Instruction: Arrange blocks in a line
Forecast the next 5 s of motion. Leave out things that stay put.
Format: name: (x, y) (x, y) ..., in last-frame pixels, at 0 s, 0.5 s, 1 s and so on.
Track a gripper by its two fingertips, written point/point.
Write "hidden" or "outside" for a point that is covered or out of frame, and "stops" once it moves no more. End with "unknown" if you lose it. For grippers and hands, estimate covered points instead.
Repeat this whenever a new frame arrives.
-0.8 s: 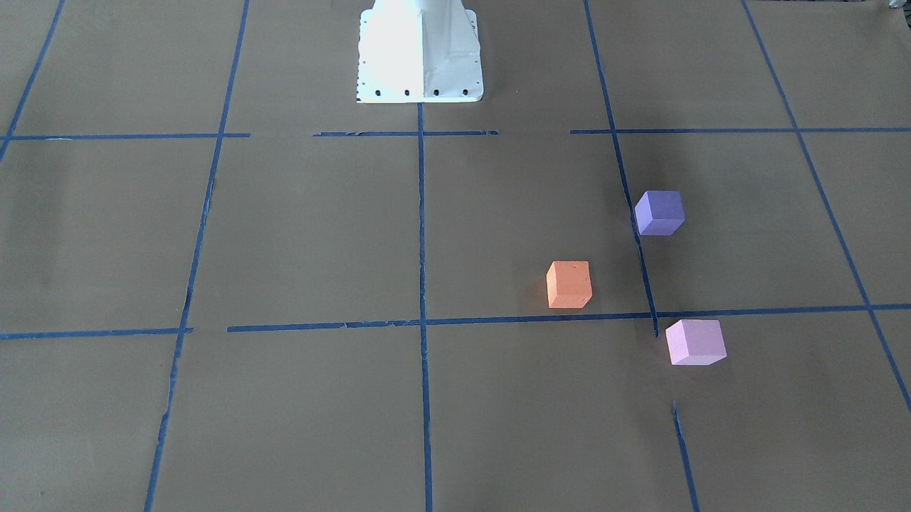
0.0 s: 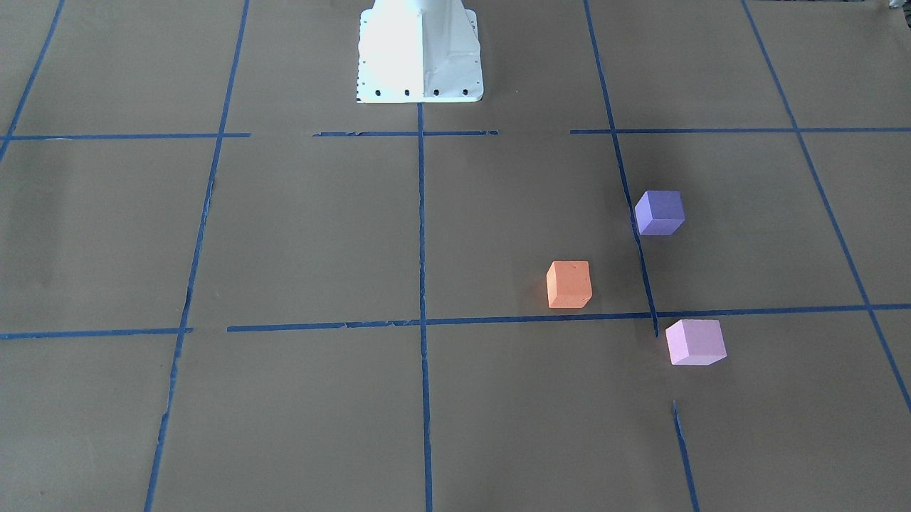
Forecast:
orange block: (568, 284) (568, 284) (568, 284) (568, 284) (577, 283) (618, 277) (659, 272) (688, 268) stops
black robot gripper: outside outside (658, 266)/(723, 266) (596, 275)/(650, 275) (558, 282)/(603, 282) (598, 276)/(643, 276) (639, 270)/(684, 270) (669, 266)/(713, 266) outside outside outside

